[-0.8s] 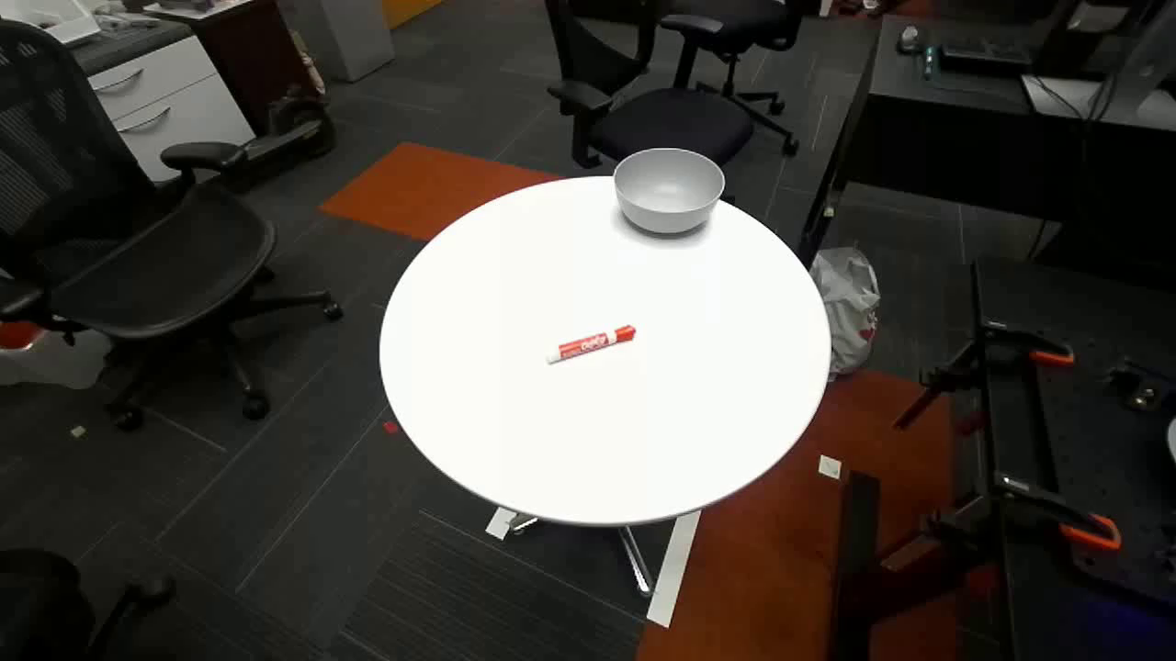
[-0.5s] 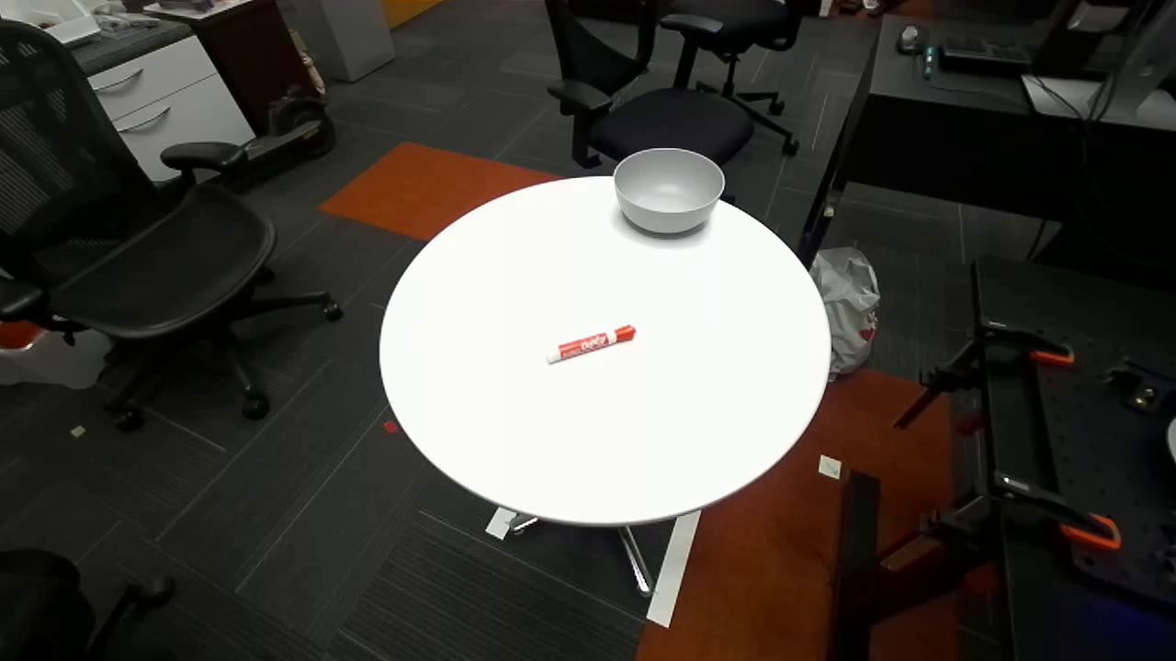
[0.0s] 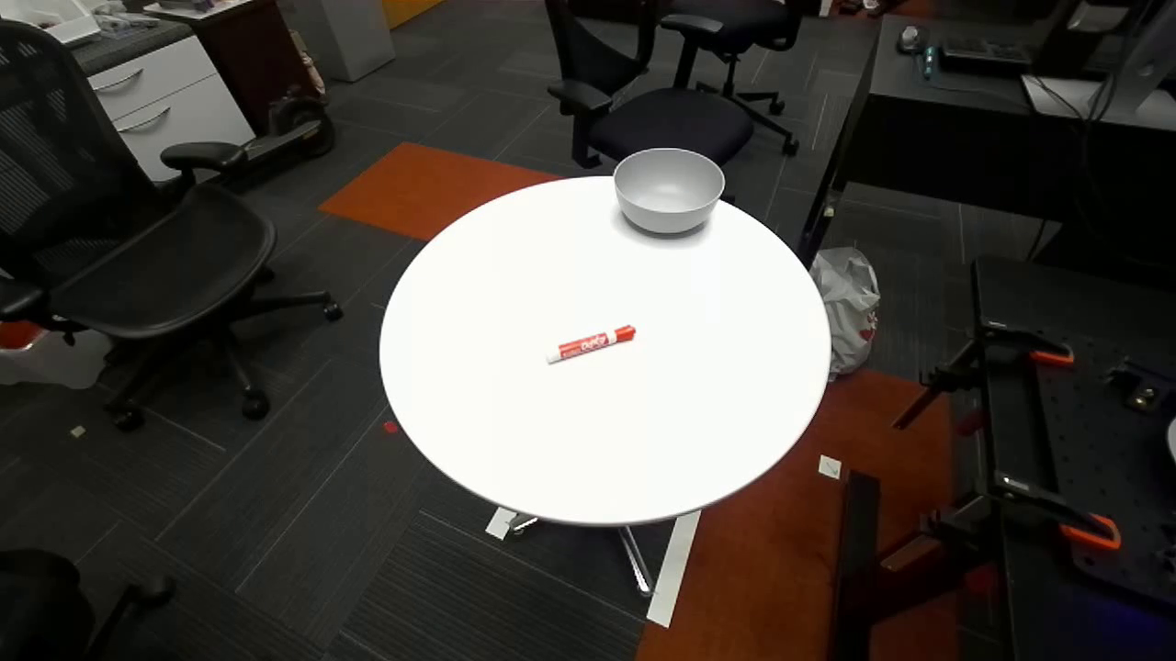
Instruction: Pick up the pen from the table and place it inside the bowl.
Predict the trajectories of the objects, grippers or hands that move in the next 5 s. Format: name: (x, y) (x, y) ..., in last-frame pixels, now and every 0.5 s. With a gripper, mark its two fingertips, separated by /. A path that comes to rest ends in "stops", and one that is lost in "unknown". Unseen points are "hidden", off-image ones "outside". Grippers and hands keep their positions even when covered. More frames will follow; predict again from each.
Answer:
gripper: (1022, 15)/(1045, 68) (1020, 16)/(1044, 69) (888, 50)/(911, 112) (728, 98)/(751, 162) (639, 160)/(674, 213) (627, 179)/(663, 230) (603, 197)/(640, 249) (580, 246)/(613, 296) (566, 270)/(595, 317) (564, 294)/(591, 338) (569, 311)/(593, 352)

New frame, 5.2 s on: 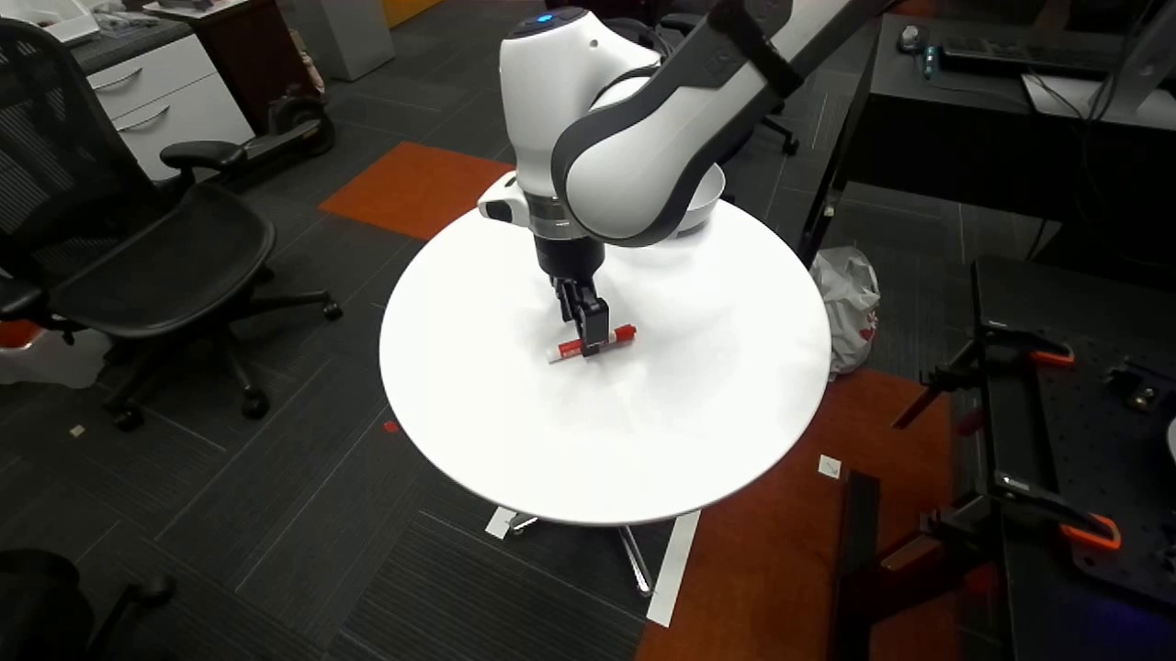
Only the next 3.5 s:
red and white marker pen: (592, 345) (579, 308) (566, 272) (591, 202) (641, 110) (656, 98) (658, 136) (654, 160)
gripper: (570, 319)/(590, 352) (576, 334)/(581, 343) (558, 304)/(562, 314) (568, 178)/(568, 188) (631, 106)/(628, 115) (651, 92)/(646, 99) (654, 130)/(648, 137) (652, 152)/(645, 158)

